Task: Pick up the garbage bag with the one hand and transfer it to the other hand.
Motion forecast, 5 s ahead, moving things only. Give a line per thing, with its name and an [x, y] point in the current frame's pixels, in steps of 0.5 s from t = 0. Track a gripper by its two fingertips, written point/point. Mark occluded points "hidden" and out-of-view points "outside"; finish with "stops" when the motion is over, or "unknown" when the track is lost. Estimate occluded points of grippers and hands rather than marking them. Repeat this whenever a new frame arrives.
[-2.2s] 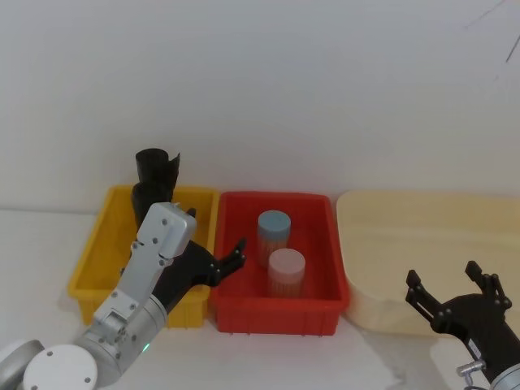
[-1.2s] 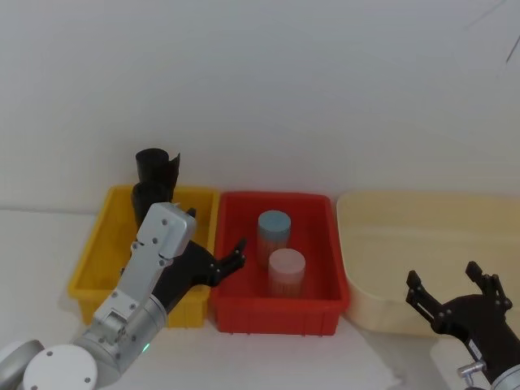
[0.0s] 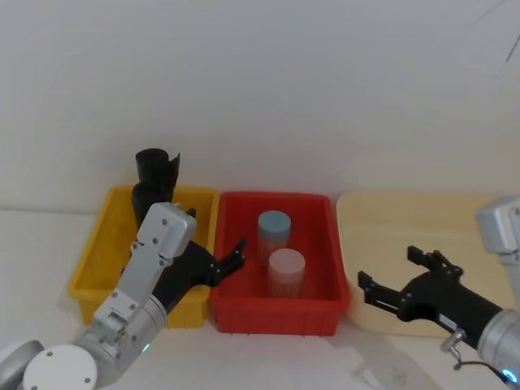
pink-lidded toothpick jar: [286, 275] [286, 275] [286, 275] [286, 275] [285, 275] [301, 255] [321, 230] [373, 201] [409, 235] [420, 265] [422, 265]
robot's left gripper: [197, 207]/[245, 237] [197, 207]/[245, 237] [197, 207]/[245, 237] [197, 207]/[245, 237] [197, 207]/[245, 237] [197, 207]/[245, 237] [197, 207]/[245, 237] [197, 207]/[245, 237] [197, 207]/[245, 237] [200, 206]/[248, 237] [184, 222]/[231, 254]
robot's right gripper: [359, 277]/[405, 251] [323, 273]/[365, 244] [289, 271]/[329, 241] [263, 277]/[300, 246] [258, 272]/[290, 246] [262, 265]/[286, 246] [293, 222]/[319, 203] [361, 173]/[393, 156] [384, 198]/[421, 179] [383, 217]/[429, 192] [384, 221]/[430, 196]

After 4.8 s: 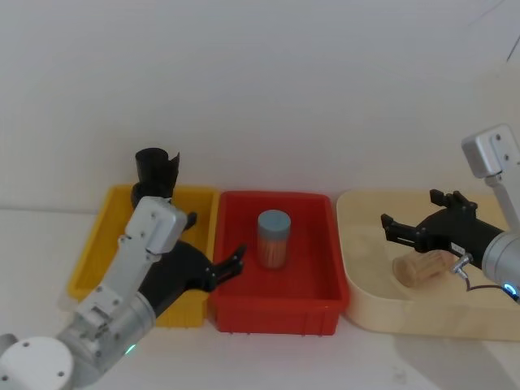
black garbage bag roll: [151, 236] [151, 236] [151, 236] [151, 236] [151, 236] [153, 236] [159, 228] [179, 191] [226, 164] [275, 174] [295, 180]
robot's left gripper: [198, 212]/[245, 245] [155, 233]/[203, 264] [110, 222]/[161, 250] [111, 198]/[160, 223] [132, 188]/[179, 210] [154, 191]/[189, 207] [163, 192]/[186, 202] [182, 147]/[202, 157] [233, 118]/[252, 127] [287, 133]/[304, 142] [305, 139]/[322, 148]
robot's right gripper: [384, 220]/[429, 195] [384, 222]/[430, 197] [384, 223]/[430, 198] [384, 223]/[430, 198] [384, 223]/[430, 198] [384, 223]/[430, 198] [384, 223]/[430, 198] [384, 223]/[430, 198] [384, 223]/[430, 198] [384, 223]/[429, 198] [360, 214]/[404, 188]

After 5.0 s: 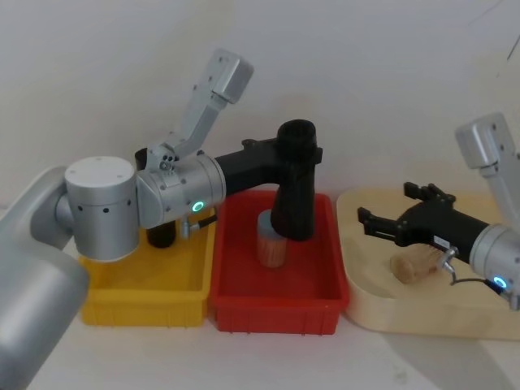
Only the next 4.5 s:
pink-lidded toothpick jar: [422, 264] [422, 264] [422, 264] [422, 264] [422, 264] [422, 264] [422, 264] [423, 265] [431, 269] [439, 272]
black garbage bag roll: [295, 180] [300, 182] [292, 183] [293, 184] [292, 182] [294, 178] [313, 176] [350, 183] [360, 218] [369, 253]
robot's left gripper: [305, 139]/[322, 148] [310, 140]/[327, 150] [311, 140]/[328, 150] [312, 141]/[329, 150] [312, 141]/[329, 150] [312, 140]/[330, 151] [304, 136]/[340, 156] stops
robot's right gripper: [360, 214]/[404, 188] [310, 217]/[348, 192] [271, 223]/[305, 199] [258, 214]/[292, 193] [258, 204]/[285, 188] [262, 199]/[281, 188] [277, 195]/[297, 184] [337, 194]/[359, 186] [399, 198]/[435, 187] [422, 200]/[467, 186]

